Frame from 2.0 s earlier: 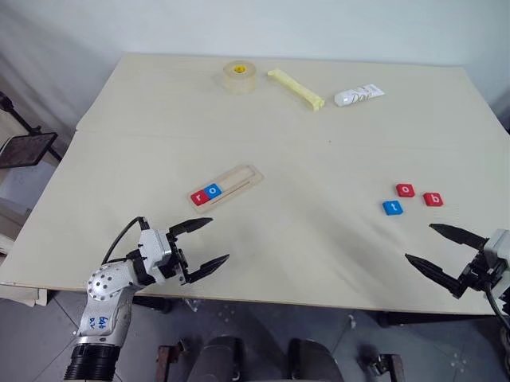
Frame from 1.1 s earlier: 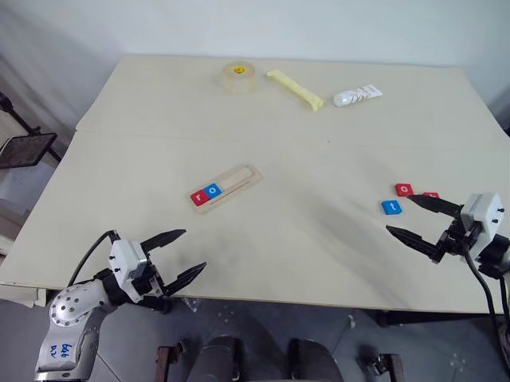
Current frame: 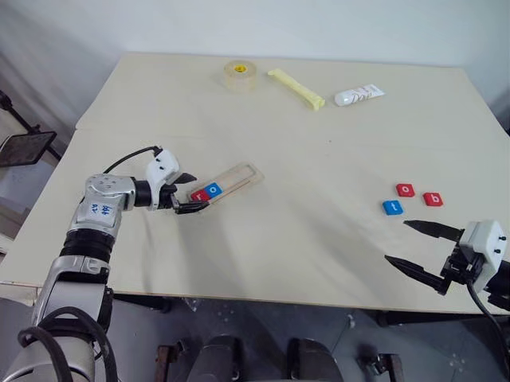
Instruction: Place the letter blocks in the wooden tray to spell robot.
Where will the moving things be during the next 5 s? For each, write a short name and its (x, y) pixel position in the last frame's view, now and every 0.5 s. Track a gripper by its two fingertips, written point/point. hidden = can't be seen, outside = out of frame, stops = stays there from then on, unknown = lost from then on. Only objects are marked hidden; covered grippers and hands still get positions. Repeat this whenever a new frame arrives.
wooden tray: (226, 187) (226, 187) (233, 188) (284, 197) (324, 223) (338, 233) (337, 237) (338, 238) (337, 237) stops
red letter r block: (200, 197) (200, 197) (206, 194) (251, 197) (290, 217) (304, 228) stops
blue letter o block: (213, 190) (213, 190) (221, 189) (268, 196) (308, 218) (323, 229) (323, 233) (323, 234) (322, 233) stops
left gripper: (197, 178)/(210, 204) (204, 184)/(216, 210) (206, 185)/(216, 208) (254, 186)/(258, 215) (295, 206)/(296, 235) (309, 216)/(310, 247) (310, 209)/(310, 244) (289, 209)/(292, 247) (265, 208)/(272, 248) (255, 214)/(259, 254) (258, 218)/(260, 260)
right gripper: (403, 222)/(384, 255) (408, 224)/(387, 256) (409, 219)/(387, 251) (409, 219)/(387, 251) (419, 232)/(395, 263) (430, 237)/(403, 268) (436, 235)/(408, 265) (448, 224)/(415, 244) (468, 230)/(433, 241) (477, 224)/(442, 233) (473, 219)/(438, 226)

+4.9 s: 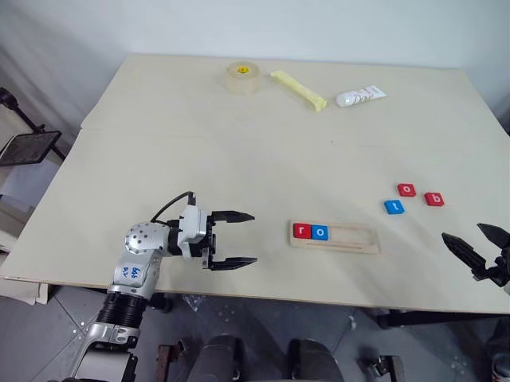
red letter b block: (434, 199) (433, 198) (432, 198) (435, 202) (425, 223) (415, 240) (417, 245) (416, 245) (416, 245) (413, 241) (392, 229)
left gripper: (255, 218)/(257, 259) (268, 219)/(269, 262) (264, 220)/(266, 262) (264, 217)/(267, 259) (263, 214)/(265, 256) (265, 214)/(265, 255) (267, 215)/(268, 255) (266, 221)/(266, 262) (264, 224)/(264, 266) (264, 223)/(265, 265) (268, 217)/(269, 259)
right gripper: (477, 224)/(442, 233) (455, 195)/(422, 197) (447, 196)/(417, 198) (446, 201)/(423, 202) (436, 223)/(415, 222) (427, 241)/(403, 238) (433, 242)/(394, 244) (424, 233)/(404, 257) (415, 228)/(408, 259) (408, 233)/(406, 250) (390, 220)/(386, 237)

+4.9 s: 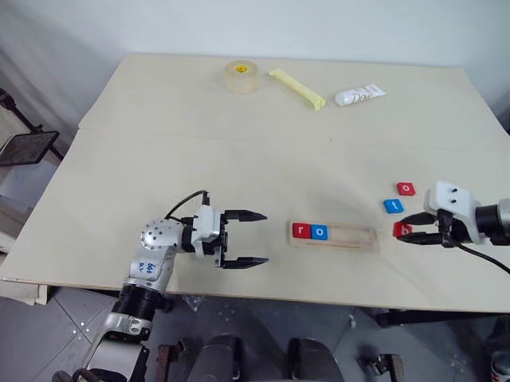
red letter b block: (402, 230) (351, 224) (342, 230) (338, 233) stops
right gripper: (400, 221)/(397, 238) (347, 215)/(345, 232) (338, 220)/(336, 238) (334, 220)/(333, 245) (374, 210)/(363, 239) (462, 205)/(430, 223) (473, 215)/(440, 230) (471, 209)/(437, 220) (441, 187)/(409, 194) (420, 185)/(391, 187) (422, 186)/(399, 187)

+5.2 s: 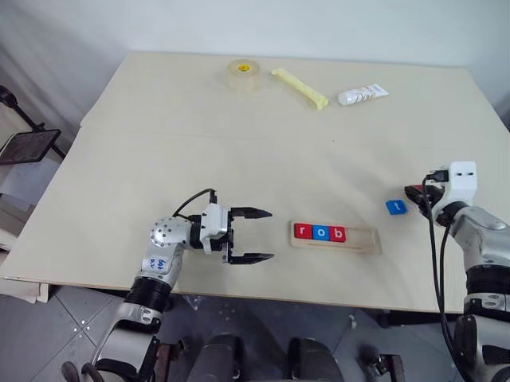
red letter o block: (416, 191) (417, 209) (403, 235) (402, 239) (402, 240) (398, 239) (378, 234) (358, 232) stops
right gripper: (426, 187)/(405, 188) (429, 206)/(406, 204) (421, 232)/(396, 227) (419, 235)/(390, 240) (409, 232)/(391, 249) (399, 231)/(391, 249) (378, 225)/(374, 243) (357, 222)/(355, 241) (359, 219)/(356, 244) (360, 216)/(356, 248) (430, 215)/(407, 239)

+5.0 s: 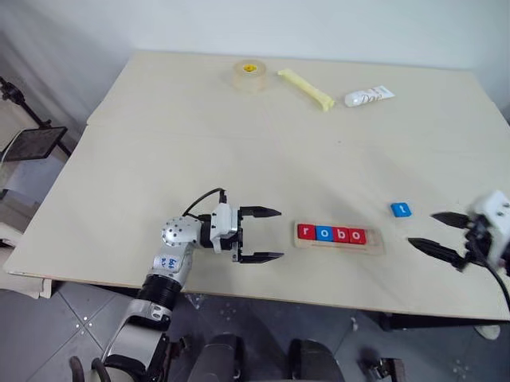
blue letter t block: (401, 209) (392, 206) (397, 208) (407, 216) (417, 225) (418, 240) (415, 243) (414, 243) (414, 243) (412, 244) (398, 240)
left gripper: (282, 213)/(284, 254) (282, 215)/(283, 255) (282, 215)/(284, 256) (273, 212)/(274, 253) (263, 208)/(265, 250) (254, 205)/(255, 247) (255, 206)/(256, 249) (255, 211)/(256, 254) (254, 218)/(255, 262) (255, 224)/(255, 268) (259, 223)/(259, 267)
right gripper: (430, 215)/(407, 239) (473, 233)/(443, 253) (418, 196)/(387, 205) (423, 208)/(397, 215) (429, 221)/(406, 224) (429, 240)/(405, 240) (430, 244)/(394, 244) (426, 240)/(398, 251) (418, 235)/(406, 254) (411, 236)/(413, 254) (398, 232)/(399, 250)

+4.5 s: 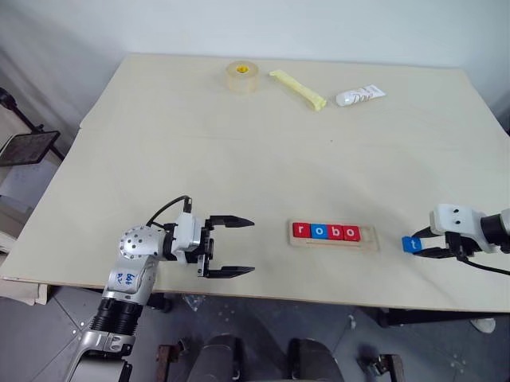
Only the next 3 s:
blue letter t block: (412, 244) (398, 240) (384, 236) (370, 233) (367, 233) stops
left gripper: (255, 224)/(255, 268) (259, 223)/(259, 267) (263, 222)/(264, 265) (266, 221)/(267, 264) (259, 215)/(261, 257) (253, 208)/(256, 249) (244, 205)/(247, 245)
right gripper: (411, 236)/(413, 254) (398, 232)/(399, 250) (384, 228)/(384, 245) (371, 224)/(371, 242) (399, 224)/(396, 249) (427, 224)/(421, 257) (449, 225)/(441, 260)

